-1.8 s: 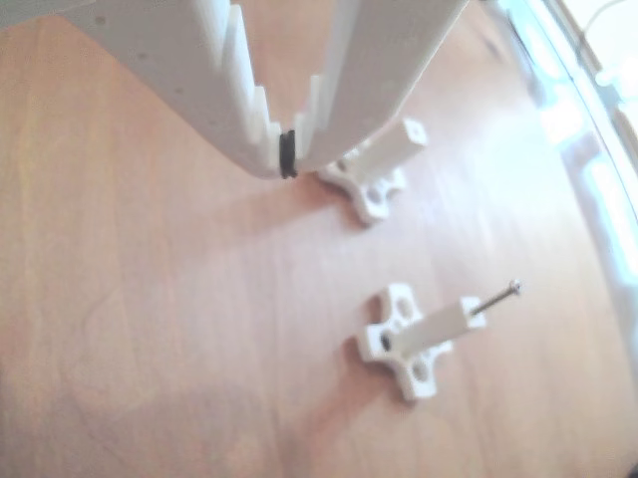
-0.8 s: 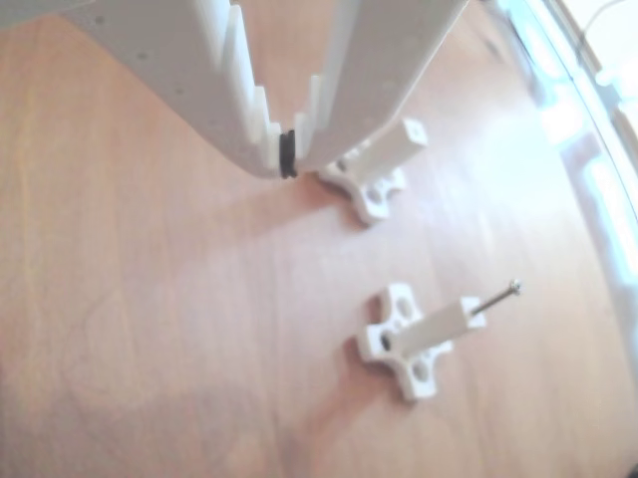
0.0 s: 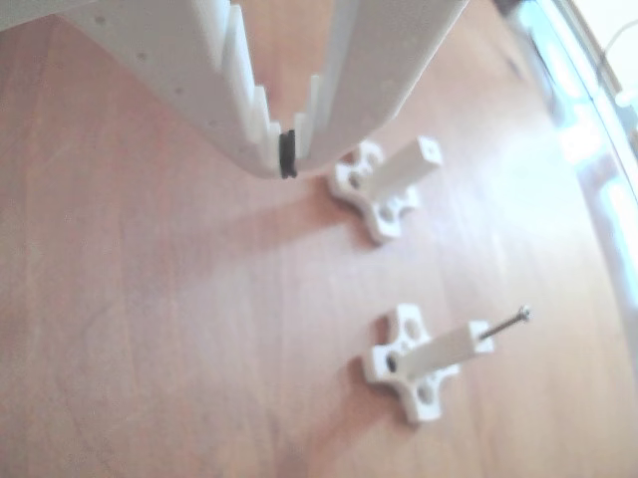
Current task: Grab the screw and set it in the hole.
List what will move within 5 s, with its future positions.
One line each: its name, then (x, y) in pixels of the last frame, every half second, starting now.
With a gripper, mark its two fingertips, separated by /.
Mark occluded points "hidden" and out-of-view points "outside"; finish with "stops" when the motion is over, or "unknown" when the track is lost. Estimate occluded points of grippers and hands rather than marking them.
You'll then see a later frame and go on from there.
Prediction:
silver metal screw: (505, 325) (505, 323) (518, 280) (446, 281) (382, 279) (344, 268) (338, 230) (340, 219) (335, 208) (337, 199) (336, 191)
white robot gripper: (284, 169)/(293, 169) (284, 169)/(293, 169) (284, 169)/(293, 169) (284, 171)/(293, 171) (284, 174)/(293, 174) (286, 174)/(300, 173) (286, 172)/(349, 174) (286, 173)/(365, 175) (286, 172)/(371, 174) stops

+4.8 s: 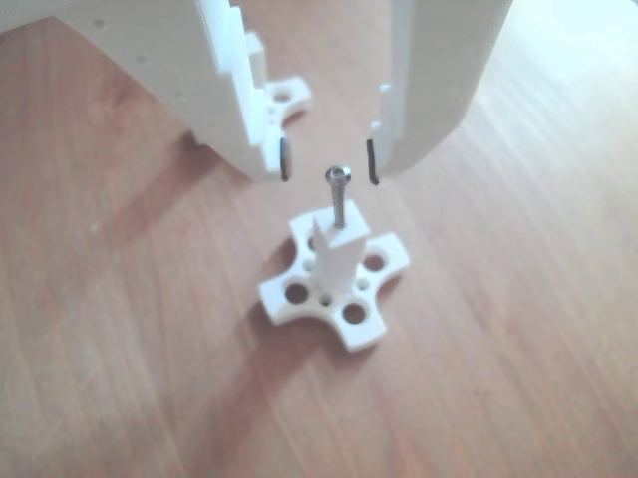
silver metal screw: (339, 195) (331, 186) (322, 176) (319, 171) (320, 169) (321, 167) (316, 162) (315, 158) (310, 159) (303, 161) (295, 163)
white robot gripper: (286, 171)/(373, 174) (286, 171)/(373, 174) (286, 170)/(373, 173) (286, 170)/(369, 173) (286, 170)/(364, 173) (286, 170)/(358, 173) (286, 171)/(349, 173) (286, 171)/(336, 173) (286, 172)/(326, 173) (286, 172)/(315, 173) (285, 173)/(304, 172)

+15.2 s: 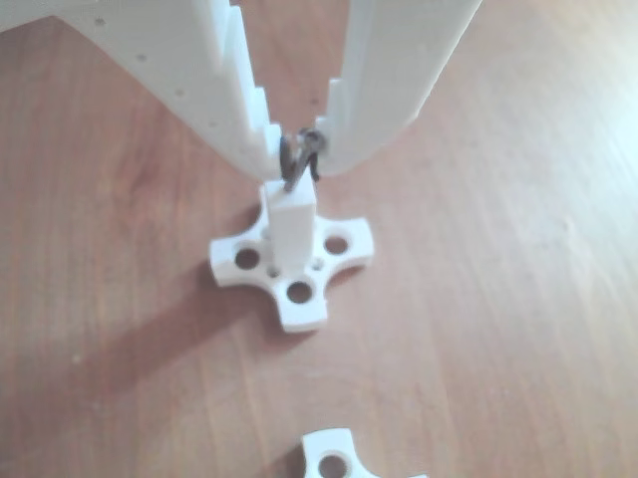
silver metal screw: (303, 160) (301, 160) (299, 160) (315, 159) (351, 155) (370, 184) (405, 168) (493, 135) (518, 127) (494, 135) (432, 155)
white robot gripper: (286, 171)/(314, 171) (286, 171)/(314, 171) (286, 170)/(318, 172) (286, 170)/(373, 172) (286, 170)/(447, 171) (286, 171)/(504, 165) (286, 171)/(479, 168) (284, 170)/(293, 170) stops

